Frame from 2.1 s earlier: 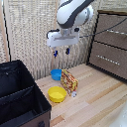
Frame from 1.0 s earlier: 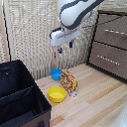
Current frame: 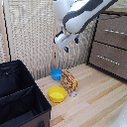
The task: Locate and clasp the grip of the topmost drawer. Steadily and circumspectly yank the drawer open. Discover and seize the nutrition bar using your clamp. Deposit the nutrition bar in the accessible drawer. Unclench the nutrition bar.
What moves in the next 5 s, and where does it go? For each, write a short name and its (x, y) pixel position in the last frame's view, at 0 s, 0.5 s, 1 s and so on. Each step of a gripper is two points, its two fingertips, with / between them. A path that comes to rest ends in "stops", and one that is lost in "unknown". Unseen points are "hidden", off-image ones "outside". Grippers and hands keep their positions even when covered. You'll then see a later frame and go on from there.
brown fabric drawer with silver handle: (114, 31) (114, 31) (114, 31) (114, 31) (114, 31) (114, 31) (114, 31) (114, 31) (114, 31) (114, 31) (112, 33)
gripper: (77, 43)/(68, 50) (80, 40)/(71, 48) (82, 35)/(74, 45) (83, 32)/(75, 42) (94, 31)/(87, 42) (103, 28)/(97, 40) (111, 27)/(106, 39) (119, 27)/(114, 38) (121, 29)/(116, 40) (120, 30)/(118, 35) (117, 31)/(117, 33)

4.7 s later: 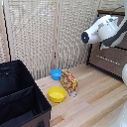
brown fabric drawer with silver handle: (114, 31) (111, 34) (107, 37) (104, 39) stops
gripper: (120, 30)/(119, 32) (113, 33)/(112, 34) (100, 38)/(100, 40) (94, 40)/(94, 44) (89, 38)/(89, 49) (81, 38)/(81, 50) (85, 34)/(83, 46) (91, 33)/(88, 46) (93, 39)/(89, 51) (91, 47)/(86, 58) (89, 51)/(83, 62)

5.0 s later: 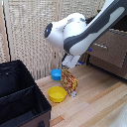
gripper: (89, 51)/(83, 62) (89, 52)/(80, 62) (87, 52)/(77, 61) (83, 54)/(72, 62) (79, 57)/(68, 63) (75, 59)/(64, 63) (74, 61)/(63, 65) (74, 68)/(64, 72) (76, 72)/(66, 77) (74, 76)/(65, 80) (71, 77)/(66, 80)

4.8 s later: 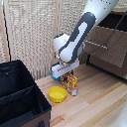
yellow and red nutrition bar box: (69, 82) (69, 78) (69, 74) (69, 67) (65, 51) (67, 34) (74, 21) (81, 9) (93, 3) (107, 1) (115, 2)
gripper: (73, 76)/(66, 80) (69, 77)/(67, 79) (69, 76)/(67, 77) (67, 63)/(65, 64) (63, 47)/(60, 48) (65, 31)/(62, 33) (72, 18)/(68, 20) (79, 5)/(75, 7) outside outside outside

